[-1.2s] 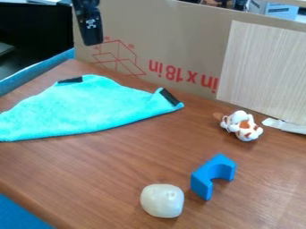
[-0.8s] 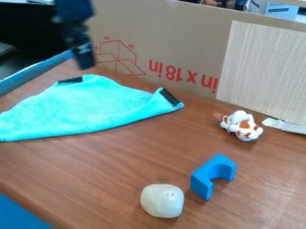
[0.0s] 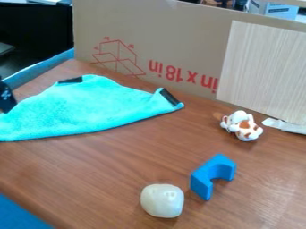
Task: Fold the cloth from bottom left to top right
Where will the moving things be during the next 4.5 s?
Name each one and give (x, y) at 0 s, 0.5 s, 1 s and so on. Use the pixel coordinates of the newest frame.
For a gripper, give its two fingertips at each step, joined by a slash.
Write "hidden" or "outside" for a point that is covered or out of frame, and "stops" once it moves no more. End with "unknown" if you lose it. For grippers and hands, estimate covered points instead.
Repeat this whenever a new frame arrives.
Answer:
turquoise cloth: (81, 109) (81, 109) (81, 109) (81, 109) (81, 108) (80, 108) (91, 106) (102, 102) (113, 99) (122, 98)
black robot gripper: (10, 110)/(6, 101) outside outside outside outside (0, 108)/(0, 104) (36, 98)/(42, 96) (90, 86)/(96, 85) (125, 84)/(131, 83) (149, 85)/(156, 84)

